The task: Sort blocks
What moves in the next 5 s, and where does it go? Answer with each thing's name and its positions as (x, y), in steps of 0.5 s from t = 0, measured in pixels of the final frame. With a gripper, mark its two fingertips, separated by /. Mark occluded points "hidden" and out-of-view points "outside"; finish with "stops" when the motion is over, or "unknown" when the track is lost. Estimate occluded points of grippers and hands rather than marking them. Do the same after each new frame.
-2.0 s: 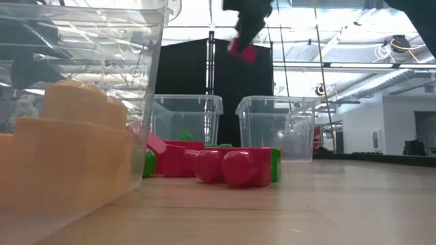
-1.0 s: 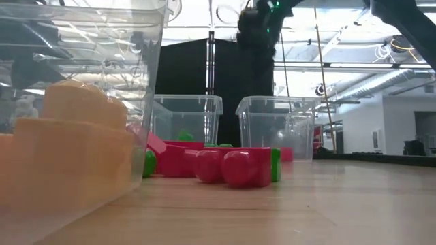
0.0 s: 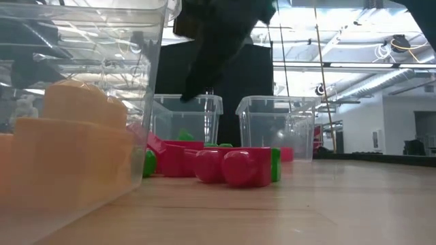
red block: (181, 154) (180, 153) (179, 153) (197, 138) (227, 86) (262, 78) (272, 136) hidden hidden hidden hidden
robot's right gripper: (188, 86)/(184, 100) (181, 139)/(183, 146) (181, 154)/(184, 157) (193, 131)/(195, 135) (224, 68)/(224, 71) (259, 70)/(262, 70) (259, 84)/(266, 85) (241, 6)/(238, 30) (238, 70)/(240, 87) (251, 129)/(253, 138) (240, 142)/(245, 148)

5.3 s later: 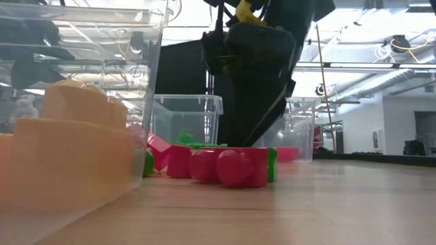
large red block: (229, 167) (233, 166) (239, 166) (253, 163) stops
green block: (247, 165) (248, 164) (254, 163) (276, 148) (257, 84) (221, 48) (201, 73) (195, 121) (192, 150) stops
robot's right gripper: (235, 153)/(242, 156) (248, 168)/(252, 168) (252, 162)/(253, 162) (278, 147)/(279, 146) (259, 72)/(261, 73) (217, 33)/(219, 35) (203, 64)/(206, 66) (196, 50)/(202, 62) (226, 90)/(230, 97) (212, 145)/(219, 148) (215, 167)/(221, 166)

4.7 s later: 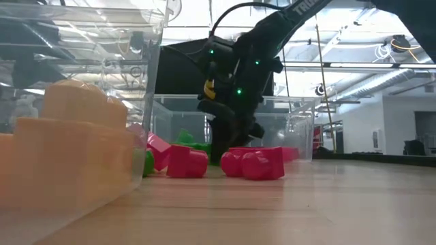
long green block: (206, 154) (207, 154) (196, 69) (199, 59) (191, 105) (186, 146) stops
robot's left gripper: (70, 81)/(71, 66) (70, 81)/(71, 66) (70, 81)/(71, 66) (70, 81)/(71, 66) (70, 81)/(71, 66) (74, 87)/(81, 76) (77, 116)/(78, 116) (92, 131)/(92, 131) (150, 139)/(151, 139) (163, 107)/(163, 107) (67, 132)/(67, 132)
robot's right gripper: (215, 165)/(223, 165) (219, 163)/(225, 163) (208, 77)/(214, 82) (200, 64)/(206, 70) (199, 69)/(208, 80) (191, 4)/(194, 14) outside outside outside outside outside

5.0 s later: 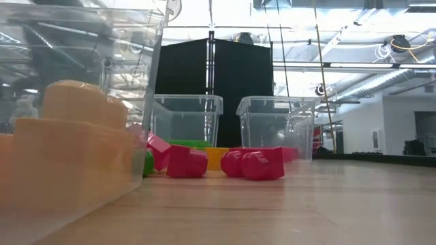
yellow block: hidden hidden hidden hidden hidden (215, 155) (216, 155) (222, 149) (222, 103) hidden hidden
robot's left gripper: (72, 128)/(72, 128) (135, 138)/(135, 138) (200, 35)/(200, 35) outside outside outside outside outside outside outside outside
robot's right gripper: outside outside outside (238, 18)/(236, 23) (228, 119)/(222, 120) (230, 149)/(222, 145) (235, 174)/(231, 171) (237, 163)/(237, 163) (218, 94)/(221, 101) outside outside

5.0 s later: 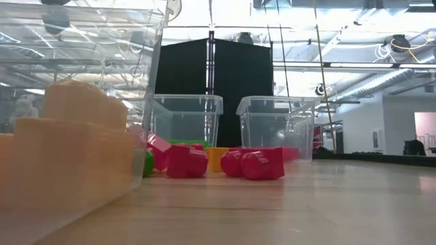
yellow block: hidden hidden hidden (14, 88) (10, 119) stops
robot's left gripper: outside (94, 1)/(94, 1) (93, 4)/(93, 4) (93, 4)/(93, 4) (93, 7)/(93, 7) (90, 17)/(90, 17) (91, 21)/(91, 21) (91, 21)/(91, 21) (91, 22)/(91, 22) (90, 24)/(90, 24) (89, 27)/(89, 27)
robot's right gripper: outside outside outside outside (212, 1)/(216, 22) (231, 101)/(226, 104) (213, 128)/(210, 129) (212, 142)/(211, 142) (222, 171)/(221, 168) (206, 115)/(207, 116) outside

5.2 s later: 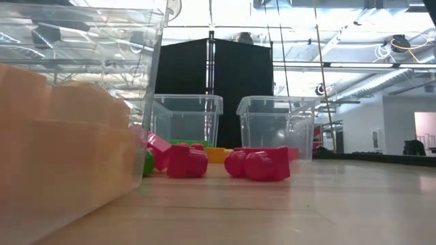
large red block: (258, 164) (258, 164) (258, 164) (259, 163) (266, 159) (263, 129) (259, 93) (257, 82) (260, 108) (263, 134) (264, 149)
yellow block: (10, 119) (13, 120) (22, 122) stops
robot's right gripper: outside outside outside/(235, 7) (249, 84)/(258, 97) (243, 156)/(260, 161) (253, 184)/(265, 184) (249, 144)/(259, 149) (211, 36)/(221, 50) (255, 50)/(265, 54) (258, 81)/(271, 84) (237, 43)/(249, 59)

